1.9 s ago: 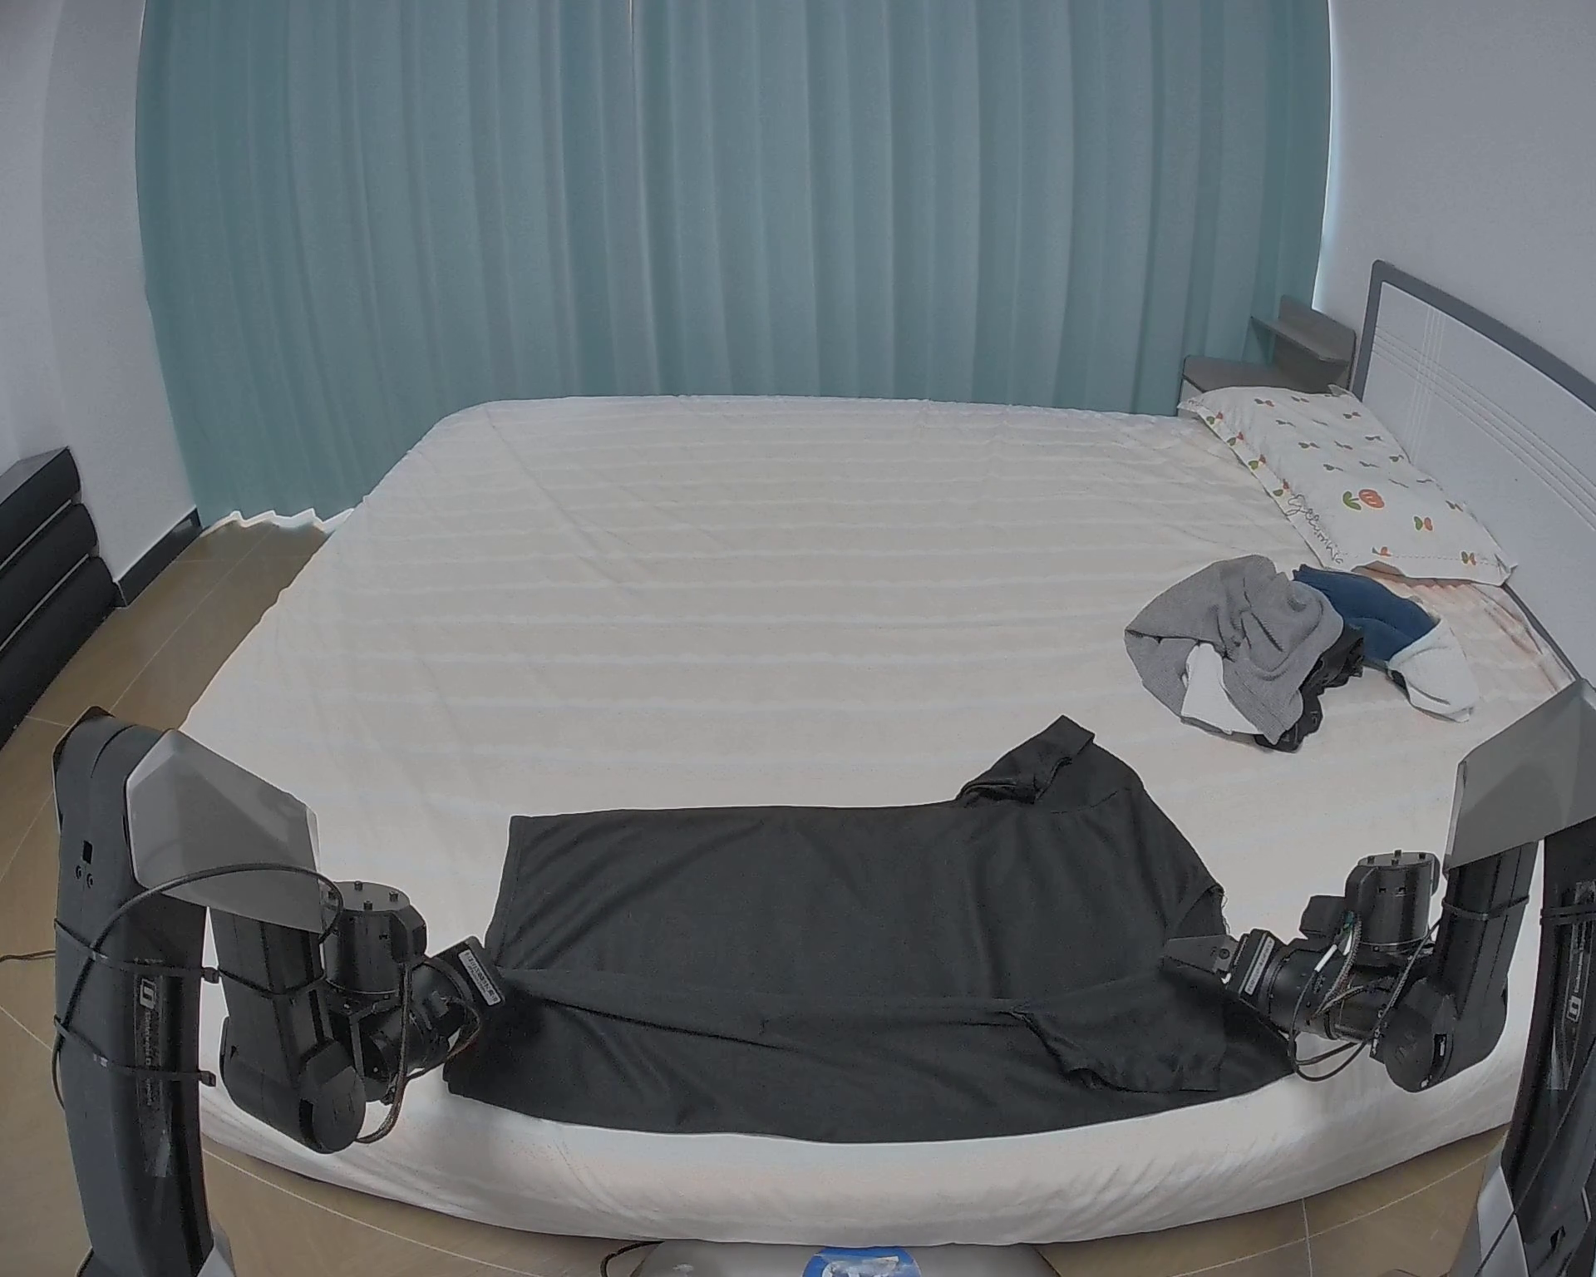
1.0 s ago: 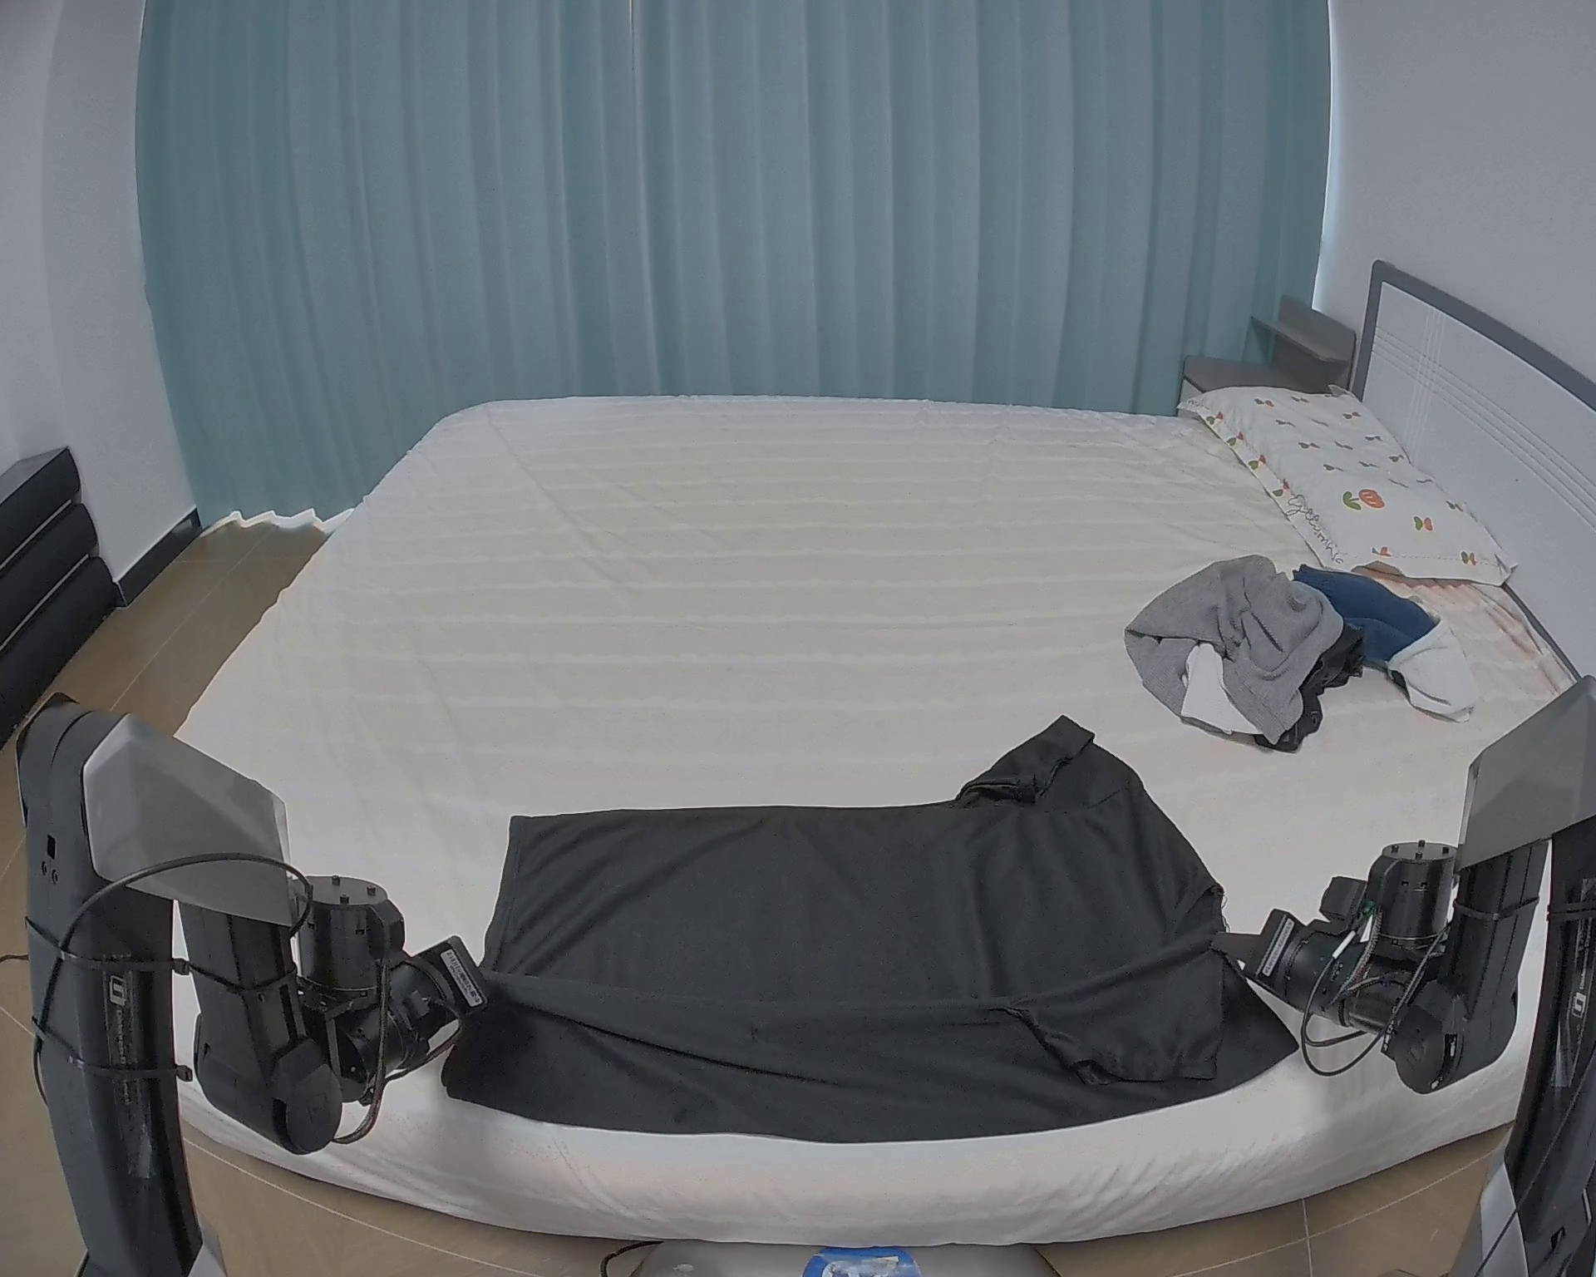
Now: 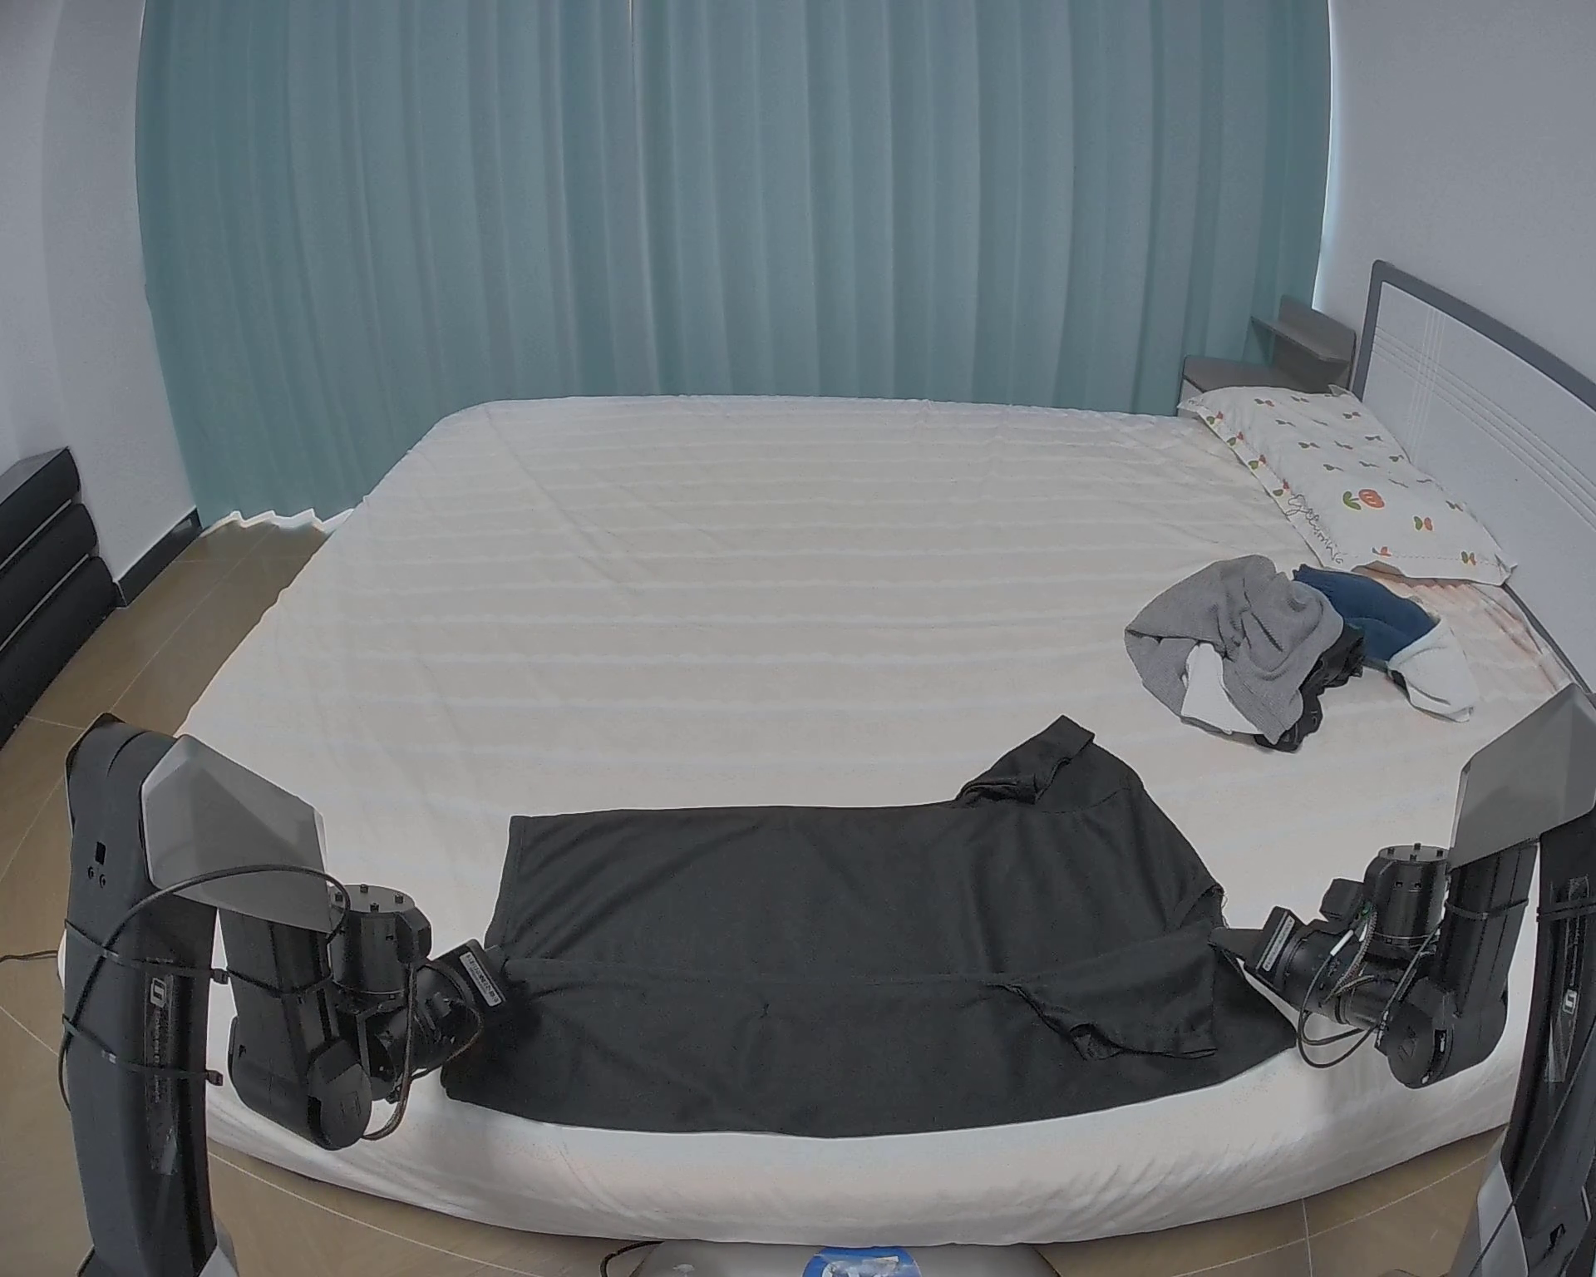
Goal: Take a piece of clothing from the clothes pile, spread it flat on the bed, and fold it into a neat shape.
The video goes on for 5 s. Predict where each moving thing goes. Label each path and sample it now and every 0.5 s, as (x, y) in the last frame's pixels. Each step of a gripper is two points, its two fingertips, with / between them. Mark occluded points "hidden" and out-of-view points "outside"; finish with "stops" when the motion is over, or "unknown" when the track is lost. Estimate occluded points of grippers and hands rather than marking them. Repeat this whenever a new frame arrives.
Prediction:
black T-shirt: (883, 958) (884, 956) (882, 955) (869, 964) (865, 1001) stops
robot's left gripper: (453, 974)/(506, 947) (429, 962)/(507, 910) (442, 949)/(521, 894) (430, 931)/(506, 872) (433, 910)/(508, 850) (441, 856)/(514, 796) (465, 827)/(539, 777) (479, 853)/(554, 806) (511, 834)/(515, 831) (500, 821)/(504, 819) (497, 827)/(501, 824)
robot's right gripper: (1215, 920)/(1237, 939) (1235, 837)/(1273, 900) (1233, 834)/(1272, 897) (1231, 836)/(1269, 898) (1215, 846)/(1255, 907) (1207, 854)/(1248, 915) (1202, 866)/(1243, 926) (1199, 870)/(1240, 931) (1201, 864)/(1242, 924) (1172, 827)/(1220, 889) (1124, 762)/(1181, 815)

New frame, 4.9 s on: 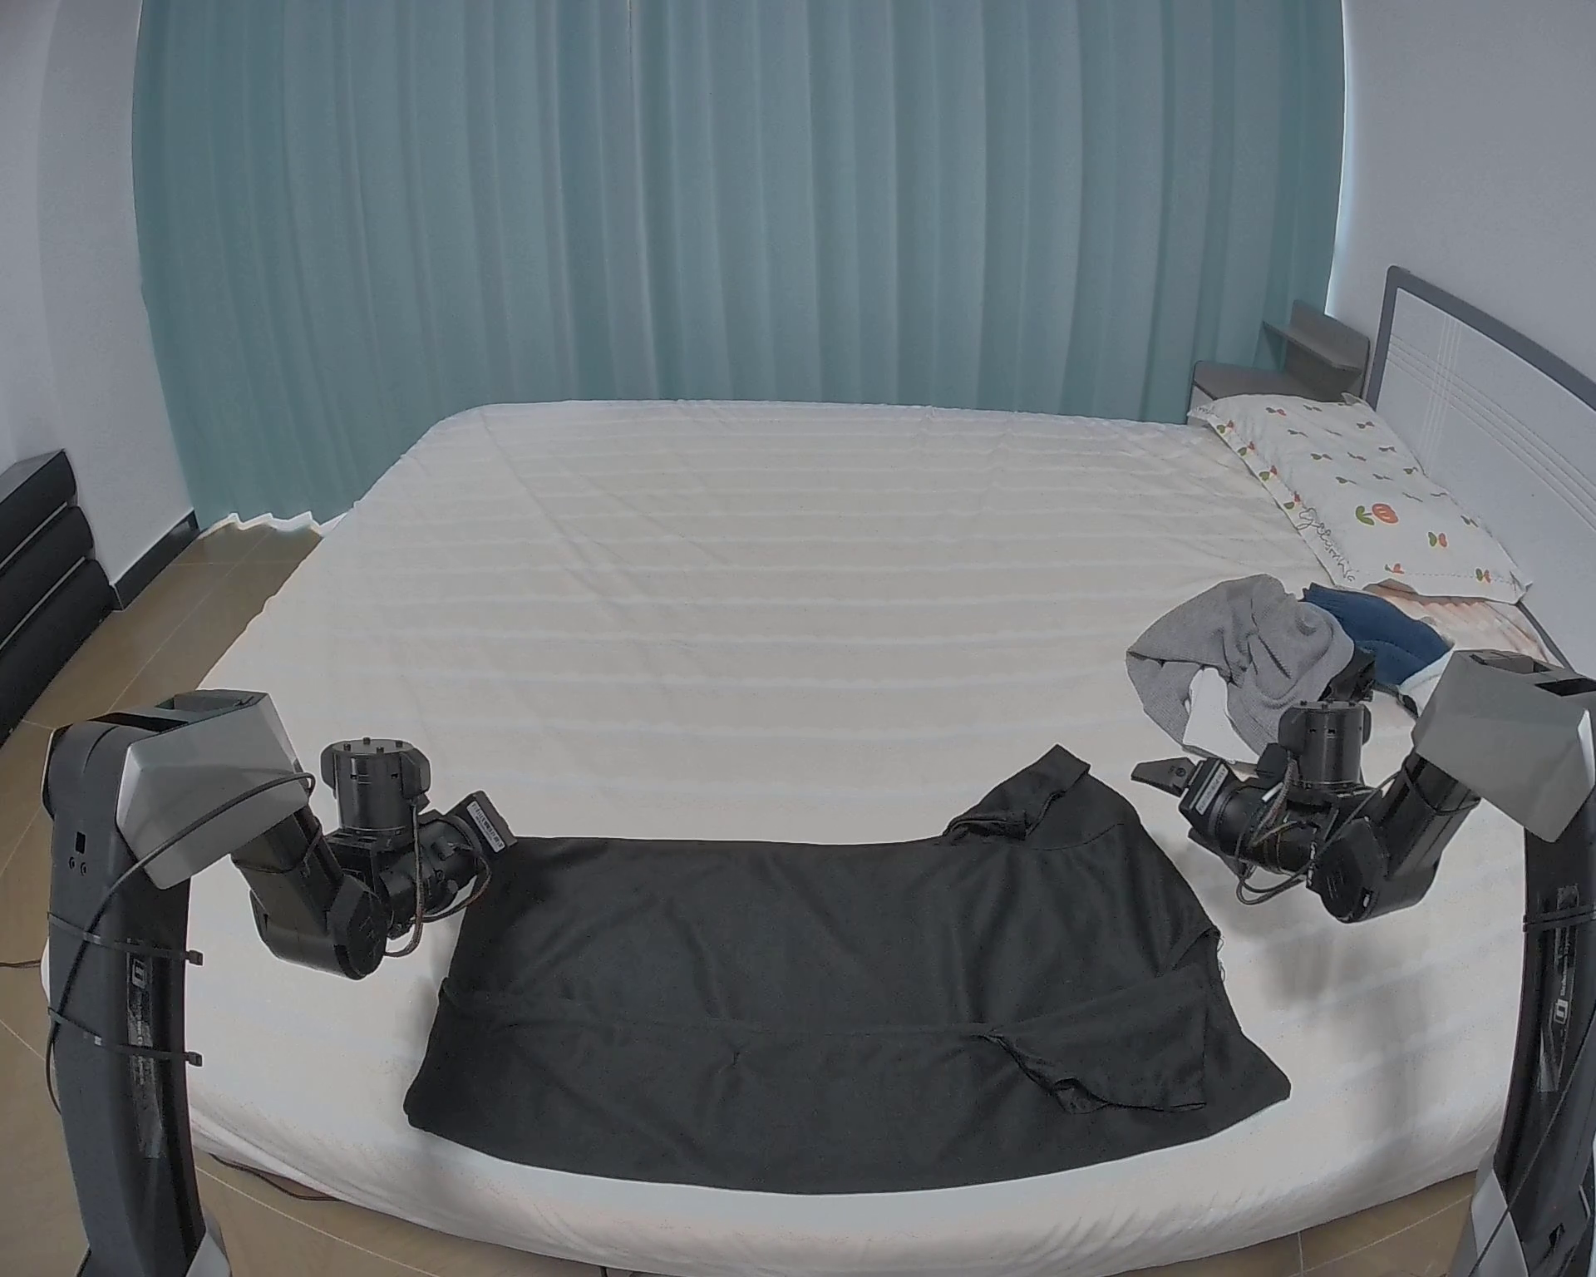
black T-shirt: (863, 1003) (863, 1003) (863, 1003) (859, 996) (855, 988) (852, 992) (851, 1004) (851, 1015) (855, 1032) (858, 1044) (859, 1045)
robot's left gripper: (498, 826)/(501, 823) (496, 828)/(500, 825) (491, 827)/(495, 824) (475, 807)/(479, 803) (457, 794)/(461, 791) (454, 796)/(458, 793) (444, 811)/(448, 809) (430, 846)/(434, 845) (424, 950)/(430, 950) (431, 998)/(437, 998) (432, 987)/(438, 988)
robot's right gripper: (1134, 761)/(1189, 818) (1092, 763)/(1150, 808) (1114, 795)/(1117, 797) (1144, 748)/(1147, 750) (1156, 755)/(1159, 758) (1170, 765)/(1173, 768) (1174, 798)/(1177, 800) (1187, 842)/(1189, 845) (1197, 942)/(1200, 943) (1197, 970)/(1200, 970) (1209, 964)/(1212, 964)

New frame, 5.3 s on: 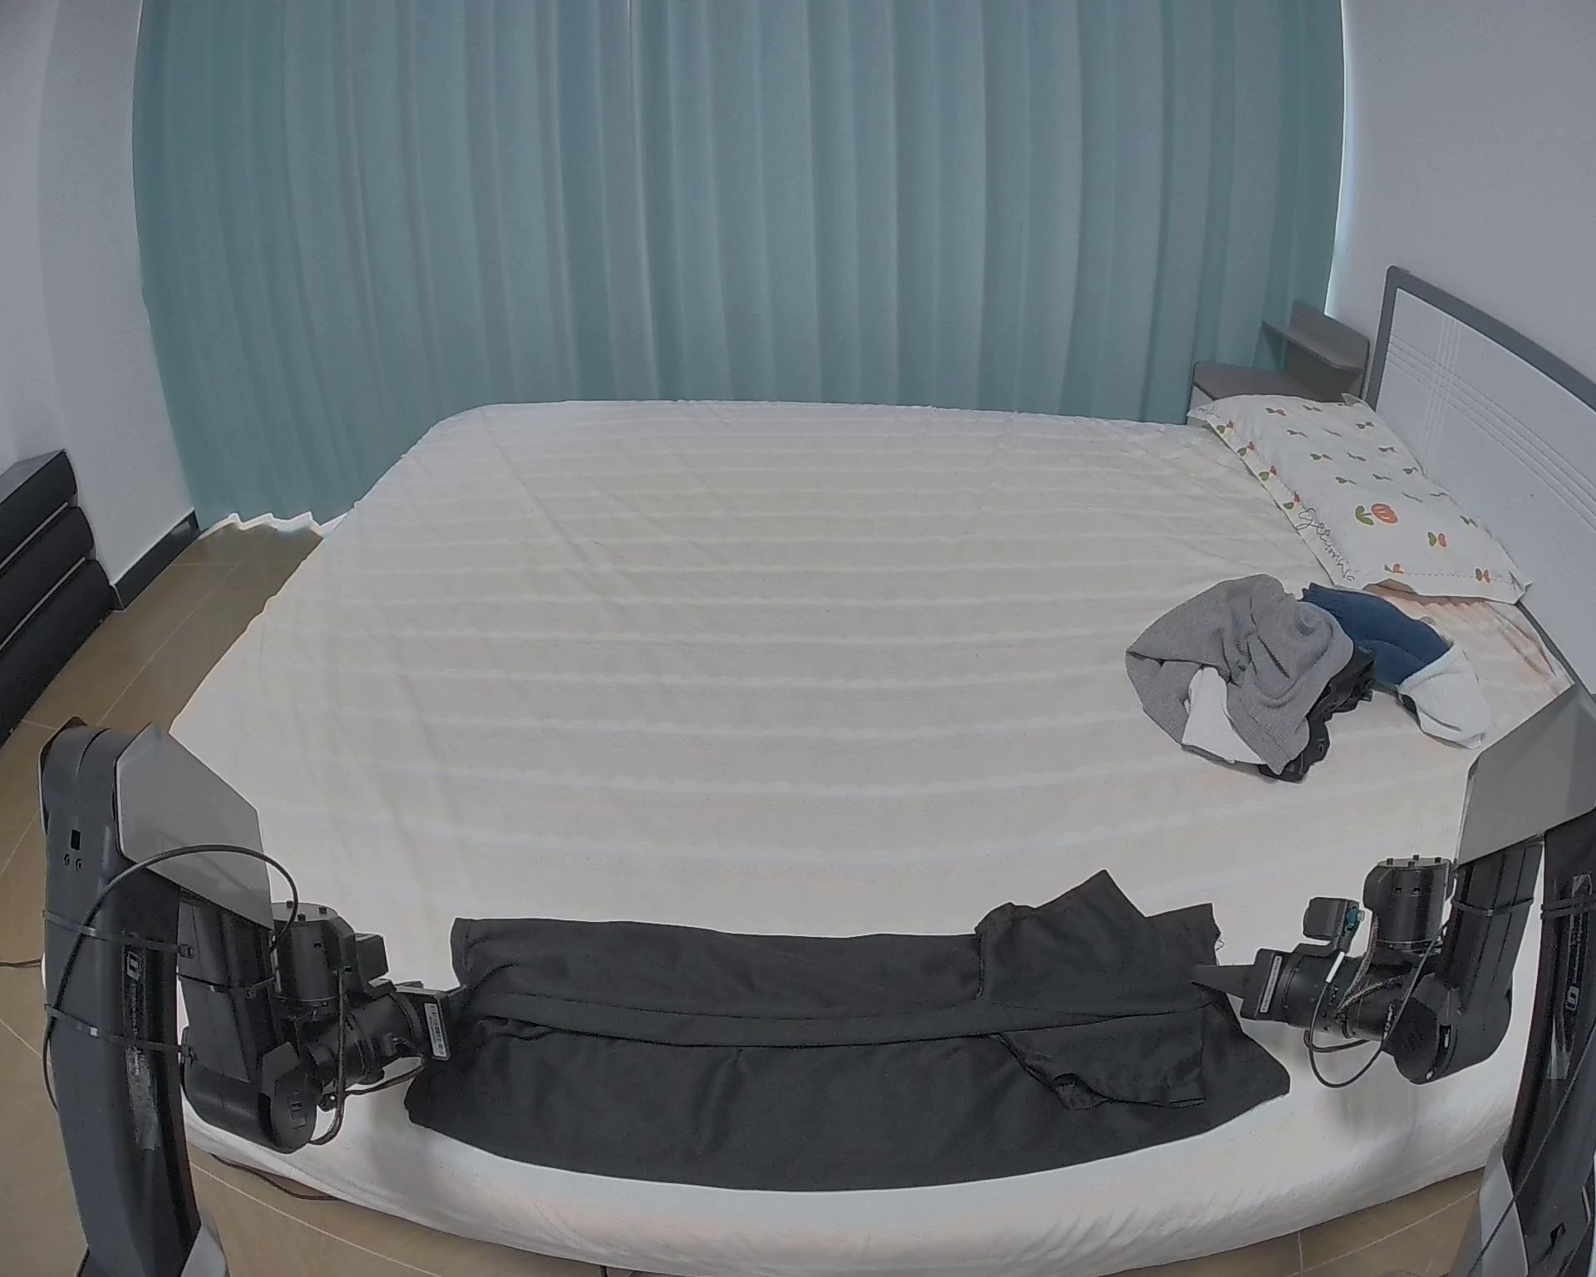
black T-shirt: (860, 1045) (860, 1045) (860, 1045) (860, 1045) (860, 1045) (860, 1045) (860, 1043) (860, 1043) (859, 1030) (858, 1013) (858, 988)
robot's left gripper: (411, 984)/(471, 988) (369, 919)/(454, 894) (421, 908)/(494, 859) (459, 924)/(534, 876) (472, 903)/(476, 899) (462, 905)/(466, 902) (460, 912)/(464, 909) (459, 915)/(464, 911) (413, 928)/(483, 870) (393, 955)/(464, 895) (398, 982)/(463, 914)
robot's right gripper: (1198, 957)/(1224, 962) (1203, 869)/(1251, 908) (1206, 844)/(1242, 906) (1193, 866)/(1230, 927) (1190, 867)/(1229, 928) (1177, 856)/(1220, 915) (1208, 879)/(1210, 882) (1219, 869)/(1221, 873) (1215, 823)/(1256, 887) (1199, 850)/(1236, 930) (1130, 940)/(1174, 1024)

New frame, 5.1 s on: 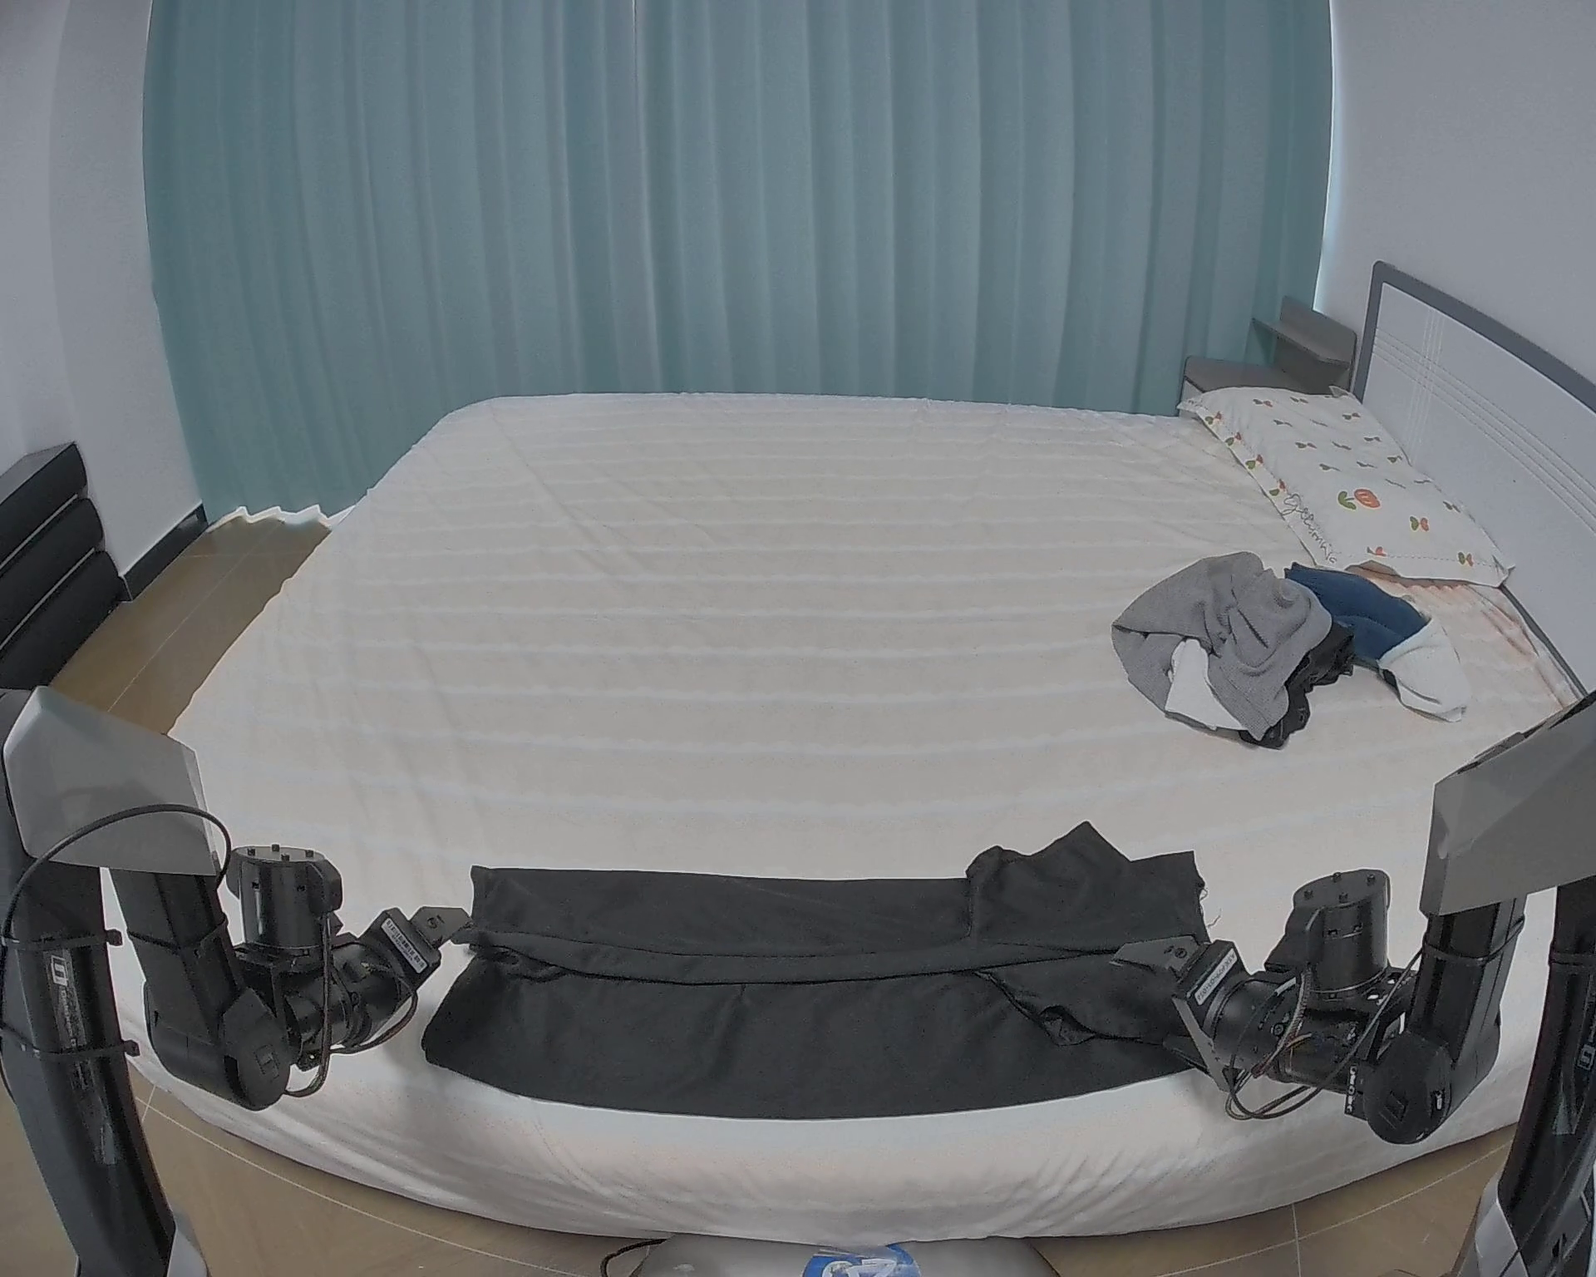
robot's left gripper: (399, 986)/(463, 918) (401, 994)/(466, 928) (401, 994)/(466, 927) (392, 988)/(455, 921) (392, 991)/(455, 923) (393, 991)/(456, 924) (399, 1026)/(477, 986) (431, 1052)/(467, 1036) (422, 1060)/(427, 1058) (385, 1064)/(460, 1032) (398, 945)/(471, 889)
robot's right gripper: (1120, 949)/(1167, 1032) (1090, 958)/(1144, 1036) (1083, 955)/(1133, 1026) (1115, 1013)/(1118, 1017) (1128, 1036)/(1131, 1040) (1111, 1037)/(1138, 1062) (1124, 975)/(1189, 1042) (1162, 950)/(1221, 1022) stops

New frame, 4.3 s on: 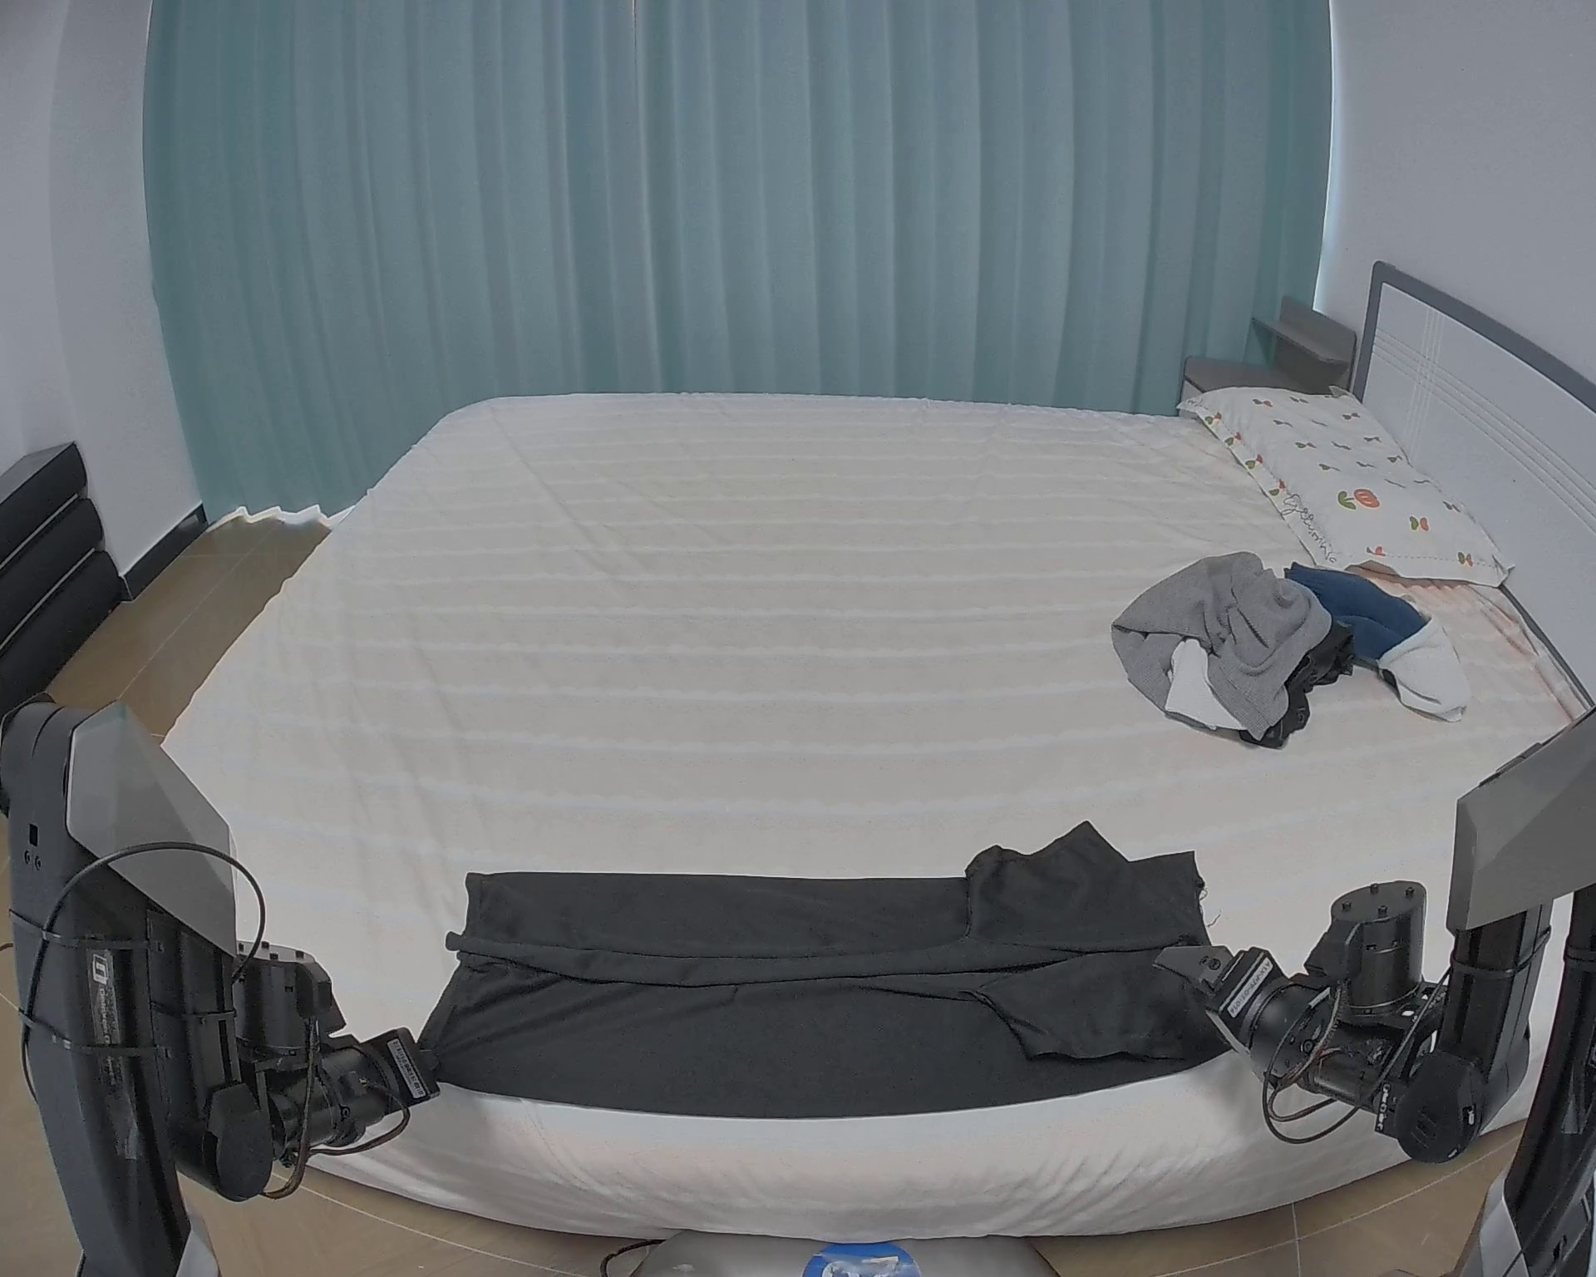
robot's left gripper: (414, 1063)/(433, 1056) (383, 987)/(459, 938) (422, 896)/(494, 837) (460, 888)/(534, 832) (485, 870)/(490, 866) (470, 850)/(474, 847) (440, 889)/(504, 830) (436, 886)/(493, 813) stops
robot's right gripper: (1168, 947)/(1223, 1020) (1168, 942)/(1222, 1015) (1163, 950)/(1218, 1022) (1157, 960)/(1213, 1031) (1156, 964)/(1212, 1035) (1157, 963)/(1213, 1034) (1183, 910)/(1231, 987) (1150, 863)/(1211, 922) (1100, 830)/(1169, 876) (1119, 874)/(1140, 888) (1153, 889)/(1157, 891)

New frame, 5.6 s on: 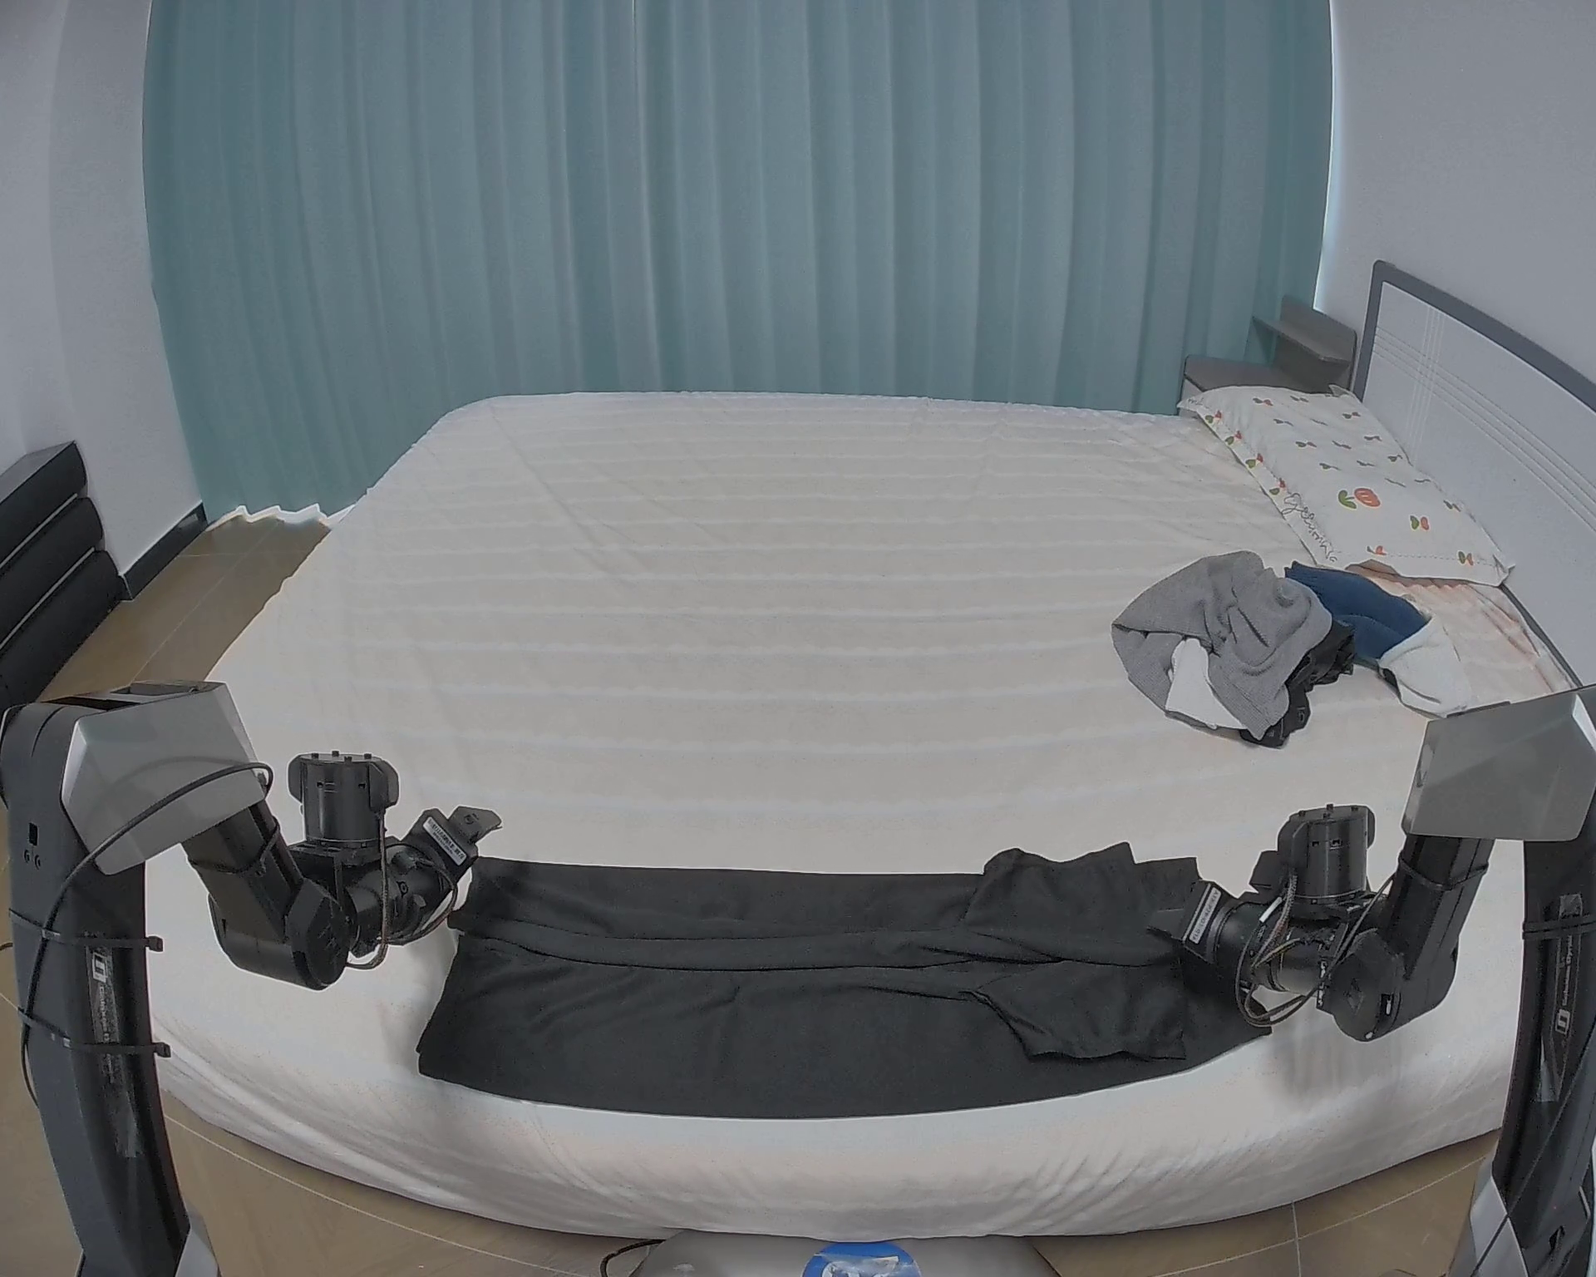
black T-shirt: (848, 983) (848, 983) (848, 983) (848, 983) (848, 983) (848, 983) (821, 980) (784, 973) (789, 960) (780, 945) (771, 930)
robot's left gripper: (436, 892)/(493, 820) (425, 903)/(497, 846) (446, 931)/(530, 891) (460, 932)/(549, 902) (459, 943)/(551, 918) (503, 938)/(511, 935) (462, 907)/(469, 905) (433, 867)/(440, 864) (442, 866)/(449, 863) (473, 849)/(480, 846) (529, 845)/(538, 842)
robot's right gripper: (1156, 901)/(1176, 916) (1179, 885)/(1228, 959) (1208, 892)/(1244, 975) (1194, 936)/(1233, 1016) (1194, 935)/(1233, 1015) (1192, 938)/(1232, 1018) (1194, 945)/(1233, 1024) (1195, 945)/(1234, 1024) (1194, 948)/(1234, 1027) (1194, 947)/(1233, 1026) (1179, 961)/(1216, 1044)

